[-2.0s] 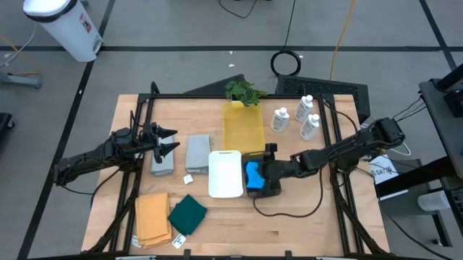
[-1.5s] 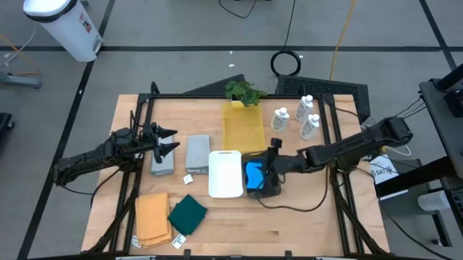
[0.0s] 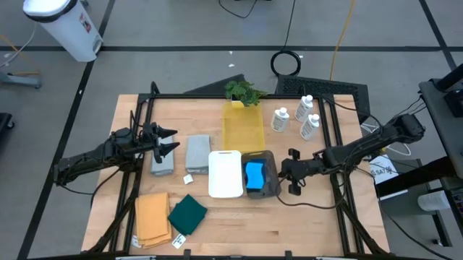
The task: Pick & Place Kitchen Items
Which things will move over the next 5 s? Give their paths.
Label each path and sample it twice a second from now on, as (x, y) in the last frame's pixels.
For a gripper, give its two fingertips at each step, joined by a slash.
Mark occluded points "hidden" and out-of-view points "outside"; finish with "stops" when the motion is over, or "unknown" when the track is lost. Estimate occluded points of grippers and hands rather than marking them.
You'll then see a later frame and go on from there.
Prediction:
robot's left gripper: (178, 133)/(180, 144) (178, 133)/(180, 144) (178, 132)/(180, 143) (177, 129)/(179, 141) (177, 128)/(179, 140) (177, 130)/(179, 140) (166, 136)/(173, 143) (173, 135)/(178, 147) (158, 131)/(166, 140) (156, 141)/(159, 144) (155, 151)/(155, 151)
robot's right gripper: (278, 175)/(278, 175) (274, 175)/(274, 175) (277, 171)/(277, 171) (284, 164)/(284, 164) (287, 157)/(287, 157) (287, 149)/(287, 149) (287, 146)/(287, 146) (286, 146)/(286, 146) stops

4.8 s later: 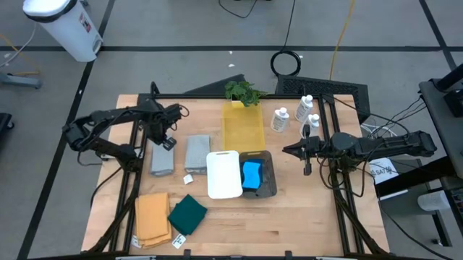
folded grey cloth: (162, 154) (171, 152) (179, 151) (178, 152) (178, 152) (177, 151) (182, 144) (187, 137) (192, 129) (195, 131) (197, 132)
robot's left gripper: (154, 146)/(155, 147) (165, 152)/(165, 152) (181, 145)/(181, 145) (180, 125)/(184, 132) (175, 133)/(179, 139) (175, 136)/(176, 138) (172, 120)/(172, 121) (176, 121)/(176, 121) (183, 117)/(184, 118) (189, 122)/(189, 122) (193, 125)/(193, 125)
robot's right gripper: (283, 148)/(283, 148) (283, 148)/(283, 148) (283, 148)/(283, 148) (283, 148)/(283, 148) (282, 149)/(282, 149) (281, 149)/(281, 149) (281, 149)/(281, 149) (281, 146)/(281, 146) (274, 144)/(274, 144) (257, 133)/(257, 133) (216, 129)/(220, 117)

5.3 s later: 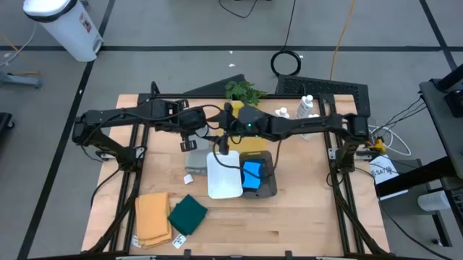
folded grey cloth: (198, 133) (202, 136) (206, 140) (209, 140) (221, 132) (237, 123) (240, 130) (243, 135) (241, 132) stops
robot's left gripper: (193, 127)/(193, 127) (198, 132)/(198, 133) (205, 134)/(205, 135) (206, 133)/(207, 136) (198, 118)/(199, 126) (189, 108)/(192, 116) (193, 110)/(195, 117) stops
robot's right gripper: (203, 134)/(205, 120) (203, 137)/(205, 123) (208, 140)/(209, 128) (209, 134)/(209, 134) (225, 119)/(225, 119) (236, 120)/(236, 120) (239, 135)/(239, 135) (241, 123)/(241, 123) (241, 120)/(241, 120) (241, 116)/(241, 115) (243, 111)/(246, 103)

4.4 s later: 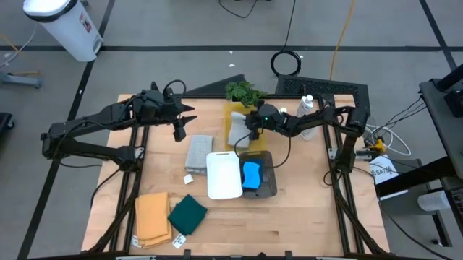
robot's left gripper: (194, 109)/(197, 116) (194, 109)/(197, 116) (194, 109)/(197, 116) (194, 109)/(197, 116) (194, 109)/(197, 116) (194, 109)/(197, 116) (196, 114)/(200, 122) (197, 126)/(200, 136) (195, 139)/(196, 148) (194, 141)/(195, 149) (196, 144)/(196, 145)
robot's right gripper: (241, 116)/(241, 115) (243, 109)/(246, 102) (243, 126)/(246, 119) (245, 127)/(245, 127) (243, 133)/(243, 133) (244, 131)/(244, 131) (241, 130)/(241, 129) (241, 139)/(241, 138) (245, 142)/(244, 141) stops

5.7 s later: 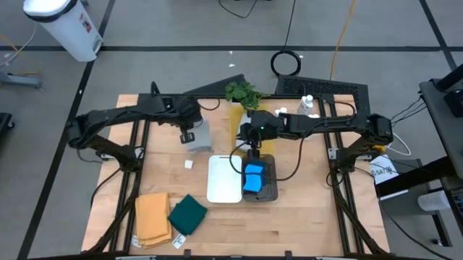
folded grey cloth with tag: (198, 136) (201, 138) (203, 141) (203, 144) (203, 146) (219, 139) (239, 130) (246, 136) (248, 140) (248, 139) (248, 134)
robot's left gripper: (192, 123)/(192, 124) (195, 130)/(195, 131) (196, 133)/(196, 134) (198, 138)/(198, 139) (201, 139)/(201, 141) (200, 129)/(201, 133) (193, 118)/(194, 122) (197, 119)/(198, 124) stops
robot's right gripper: (236, 138)/(236, 137) (219, 134)/(221, 125) (205, 142)/(206, 128) (202, 143)/(203, 131) (203, 140)/(203, 138) (214, 130)/(214, 130) (239, 119)/(239, 119) (249, 127)/(249, 127) (249, 134)/(249, 134) (249, 131)/(249, 131) (249, 121)/(249, 121)

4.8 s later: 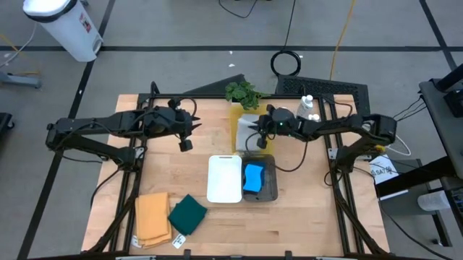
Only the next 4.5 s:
dark green cloth: (187, 214) (187, 214) (187, 214) (187, 214) (187, 214) (187, 214) (187, 214) (187, 209) (187, 203) (185, 189)
robot's left gripper: (200, 119)/(201, 123) (200, 119)/(201, 123) (200, 119)/(201, 123) (200, 119)/(201, 123) (201, 121)/(202, 125) (189, 146)/(189, 150) (189, 194)/(189, 198) (188, 214)/(186, 218) (186, 210)/(185, 214) (182, 176)/(181, 180)
robot's right gripper: (248, 124)/(248, 124) (246, 121)/(247, 120) (246, 118)/(250, 110) (248, 134)/(251, 125) (267, 147)/(269, 139) (272, 156)/(272, 147) stops

